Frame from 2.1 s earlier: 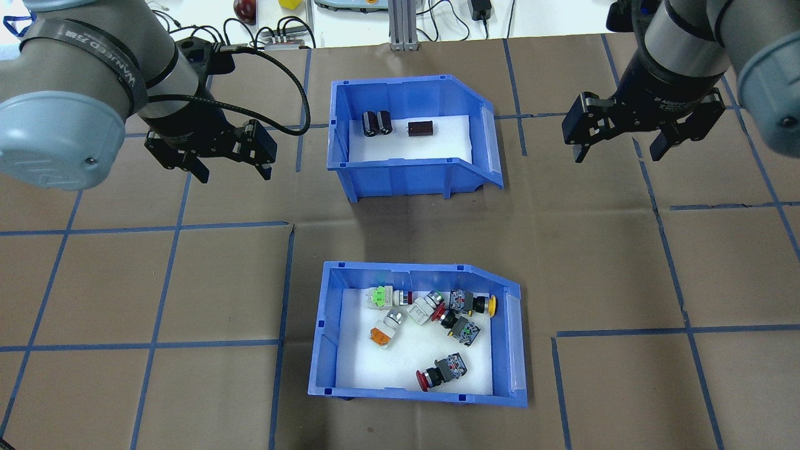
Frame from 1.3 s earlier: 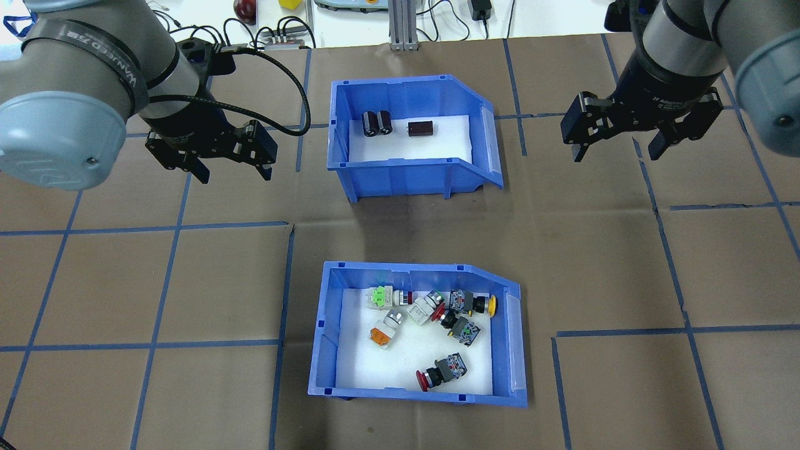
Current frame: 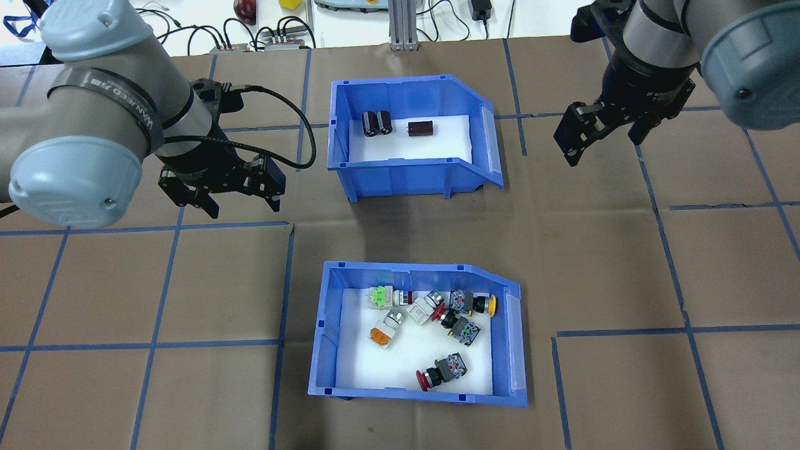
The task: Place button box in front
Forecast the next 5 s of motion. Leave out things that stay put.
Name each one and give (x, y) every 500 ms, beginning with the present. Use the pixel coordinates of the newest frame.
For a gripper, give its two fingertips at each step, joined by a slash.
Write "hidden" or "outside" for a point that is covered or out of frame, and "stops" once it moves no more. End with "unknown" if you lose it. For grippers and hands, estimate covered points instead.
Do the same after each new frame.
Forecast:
blue bin with push buttons: (419, 333) (419, 333) (419, 333) (419, 333) (419, 333) (419, 333) (419, 333) (418, 330) (414, 319) (382, 276) (365, 214)
blue bin with black capacitors: (414, 138) (414, 138) (414, 138) (414, 138) (414, 138) (414, 138) (414, 138) (420, 129) (441, 96) (533, 61) (615, 65)
robot's left gripper: (219, 212)/(275, 206) (240, 250)/(291, 224) (282, 302)/(316, 254) (336, 358)/(351, 298) (375, 401)/(377, 337) (381, 422)/(382, 359) (386, 421)/(384, 363) (391, 392)/(390, 386) (390, 383)/(390, 383) (360, 339)/(360, 339) (321, 272)/(321, 272)
robot's right gripper: (571, 159)/(632, 139) (554, 141)/(593, 105) (492, 133)/(509, 90) (430, 143)/(433, 99) (387, 163)/(385, 121) (393, 181)/(389, 141) (395, 180)/(394, 168) (399, 159)/(399, 156) (421, 117)/(421, 115) (522, 78)/(522, 76) (617, 80)/(616, 78)

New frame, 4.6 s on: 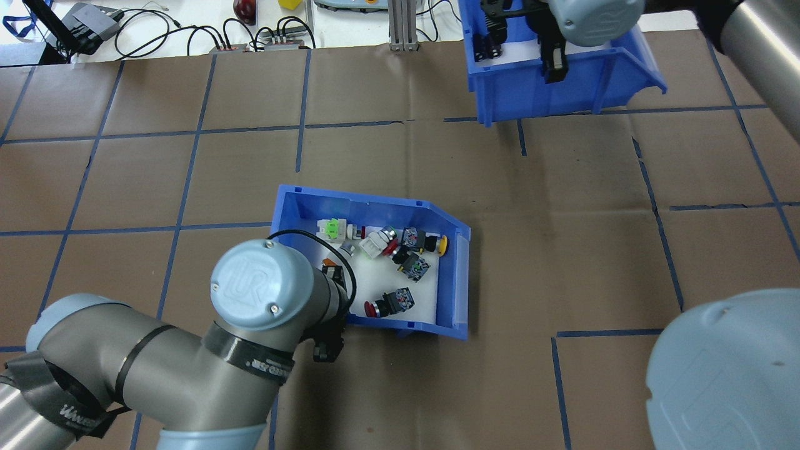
blue bin with push buttons: (370, 261) (363, 198) (386, 159) (406, 139) (414, 134) (421, 130) stops
blue bin with black capacitors: (560, 54) (634, 69) (663, 104) (669, 141) (663, 167) (656, 188) (647, 208) (628, 227) (591, 244) (540, 262) (491, 280)
robot's left gripper: (344, 321)/(344, 321) (328, 252)/(328, 252) (364, 197)/(364, 197) (390, 174)/(390, 174) (398, 173)/(398, 173) (405, 185)/(402, 144) (405, 185)/(403, 143) (374, 206)/(382, 159) (274, 226)/(318, 179) (191, 192)/(260, 179) (176, 173)/(245, 175)
robot's right gripper: (548, 73)/(547, 71) (636, 86)/(635, 84) (676, 123)/(675, 121) (683, 167)/(682, 164) (676, 199)/(675, 196) (665, 226)/(664, 222) (655, 247)/(654, 243) (632, 271)/(632, 268) (592, 287)/(591, 283) (531, 312)/(531, 307) (479, 337)/(479, 332)

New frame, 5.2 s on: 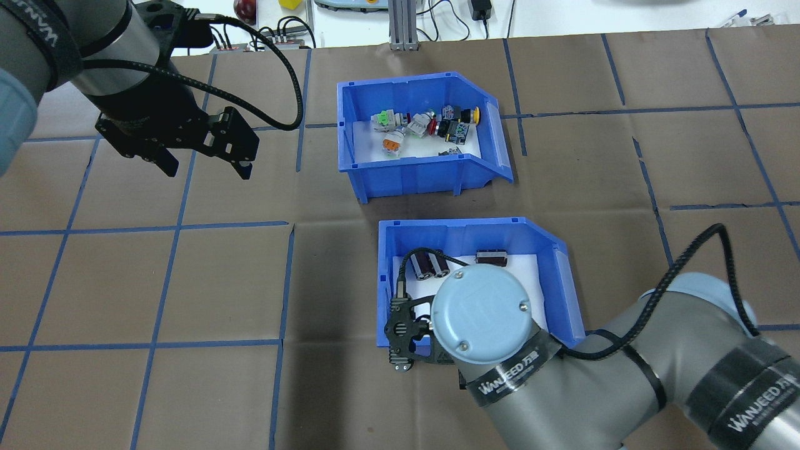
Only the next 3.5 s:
blue bin with black capacitors: (478, 286) (456, 291) stops
robot's left gripper: (177, 169)/(244, 173) (186, 165)/(250, 173) (189, 169)/(253, 178) (187, 169)/(251, 178) (192, 172)/(255, 180) (195, 175)/(257, 184) (198, 181)/(258, 190) (199, 180)/(260, 189)
robot's right gripper: (464, 343)/(463, 338) (439, 361)/(439, 329) (438, 375)/(438, 315) (453, 353)/(456, 290) (503, 307)/(516, 244) (566, 234)/(607, 185) (579, 179)/(647, 166) (569, 161)/(640, 164)

